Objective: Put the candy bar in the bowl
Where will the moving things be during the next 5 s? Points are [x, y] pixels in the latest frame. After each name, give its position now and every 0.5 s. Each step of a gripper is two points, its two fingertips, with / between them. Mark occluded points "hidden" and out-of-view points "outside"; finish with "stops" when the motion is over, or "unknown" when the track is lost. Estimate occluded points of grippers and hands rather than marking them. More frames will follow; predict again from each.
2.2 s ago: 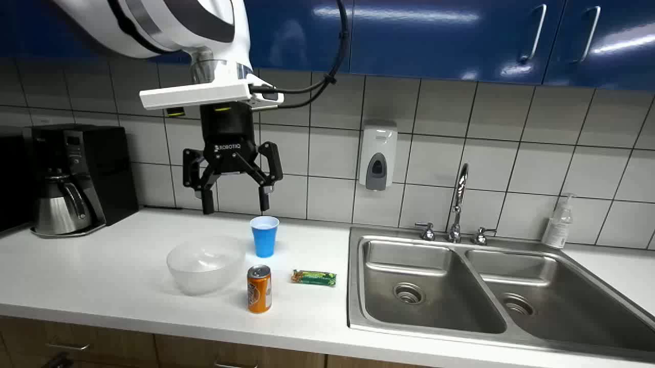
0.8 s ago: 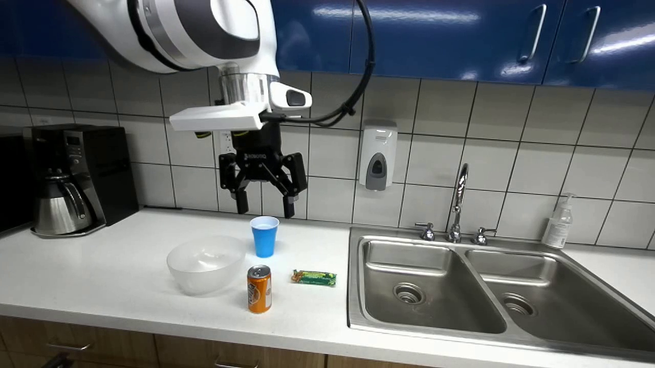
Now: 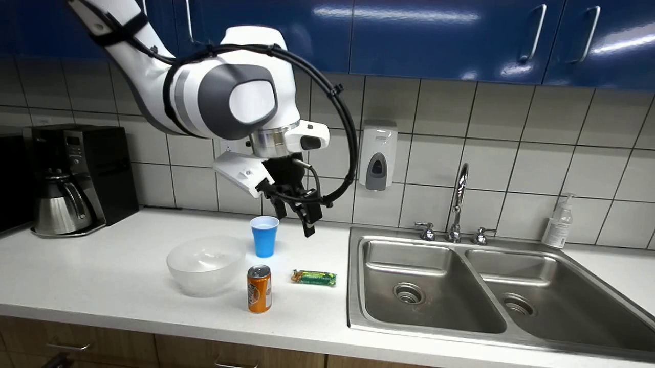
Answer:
gripper: [310, 233]/[282, 218] [316, 243]/[295, 224] [317, 245]/[301, 226] [321, 248]/[308, 229] [326, 257]/[315, 239] [325, 263]/[314, 246] [324, 268]/[313, 251] [322, 273]/[312, 258] [321, 278]/[312, 263] [320, 282]/[311, 268] [320, 283]/[313, 272]

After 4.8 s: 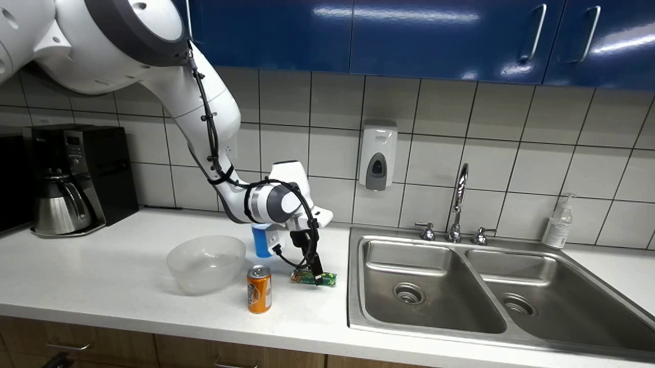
green candy bar: [314, 278] [315, 275] [315, 271] [313, 266] [304, 253] [295, 240] [272, 231] [238, 232] [207, 242] [202, 254] [201, 267]
gripper: [320, 283]/[311, 269] [319, 281]/[315, 275] [320, 279]/[316, 273] [319, 270]/[315, 264] [314, 254]/[309, 247] [302, 242]/[296, 235] [280, 233]/[271, 228] [249, 231]/[239, 227] [213, 242]/[201, 239] [215, 256]/[202, 253] [223, 260]/[197, 256]

